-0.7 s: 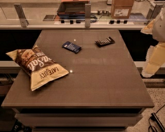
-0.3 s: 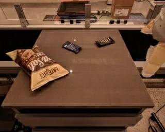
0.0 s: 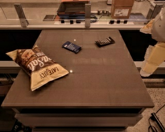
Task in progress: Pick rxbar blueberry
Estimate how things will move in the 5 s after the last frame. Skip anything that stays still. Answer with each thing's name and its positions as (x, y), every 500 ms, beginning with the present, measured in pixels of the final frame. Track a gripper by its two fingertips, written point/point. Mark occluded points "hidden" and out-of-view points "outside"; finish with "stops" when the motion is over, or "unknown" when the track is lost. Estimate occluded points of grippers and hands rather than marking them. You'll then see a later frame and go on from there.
robot gripper: (144, 75)/(141, 31) (132, 72)/(134, 30) (118, 70)/(127, 34) (105, 68)/(122, 37) (95, 64)/(117, 36) (92, 61)/(115, 35) (91, 58)/(113, 34) (88, 54)/(110, 33) (82, 52)/(103, 31) (75, 51)/(94, 31) (69, 52)/(88, 34)

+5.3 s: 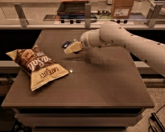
blue rxbar blueberry bar: (72, 47) (72, 47) (72, 47) (72, 47) (72, 47) (72, 48) (71, 48) (72, 46) (73, 41) (74, 34) (75, 26)
robot gripper: (66, 52)/(85, 35) (63, 53)/(82, 37) (63, 53)/(81, 38) (64, 53)/(81, 38) (64, 52)/(78, 39) (65, 51)/(76, 40) (65, 49)/(74, 41) (66, 46)/(73, 41) (68, 41)/(74, 37) (68, 33)/(75, 29) (69, 26)/(76, 22)

